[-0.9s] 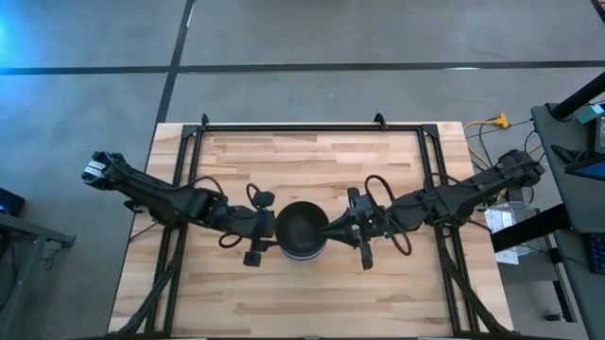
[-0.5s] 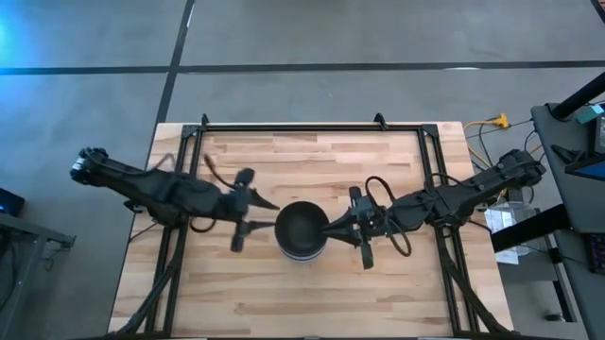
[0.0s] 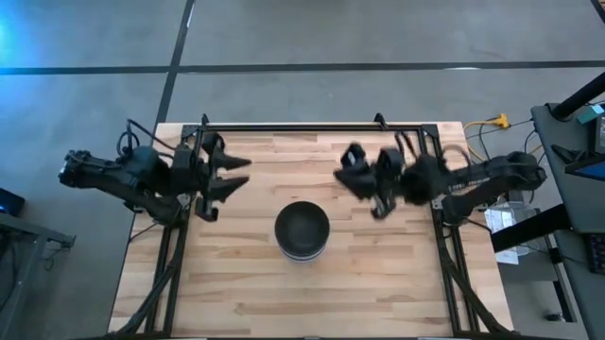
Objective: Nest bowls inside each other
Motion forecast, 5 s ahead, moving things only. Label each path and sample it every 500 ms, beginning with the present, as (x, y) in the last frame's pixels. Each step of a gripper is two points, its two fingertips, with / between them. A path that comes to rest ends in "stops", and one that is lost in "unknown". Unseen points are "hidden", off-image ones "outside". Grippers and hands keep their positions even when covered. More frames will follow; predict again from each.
robot's left gripper: (249, 159)/(247, 173) (191, 133)/(190, 143) (194, 155)/(194, 155) (224, 184)/(224, 184) (241, 209)/(241, 209) (243, 211)/(243, 211) stops
robot's right gripper: (336, 178)/(334, 175) (417, 117)/(417, 116) (413, 147)/(413, 147) (387, 179)/(387, 179) (381, 190)/(381, 190) stops

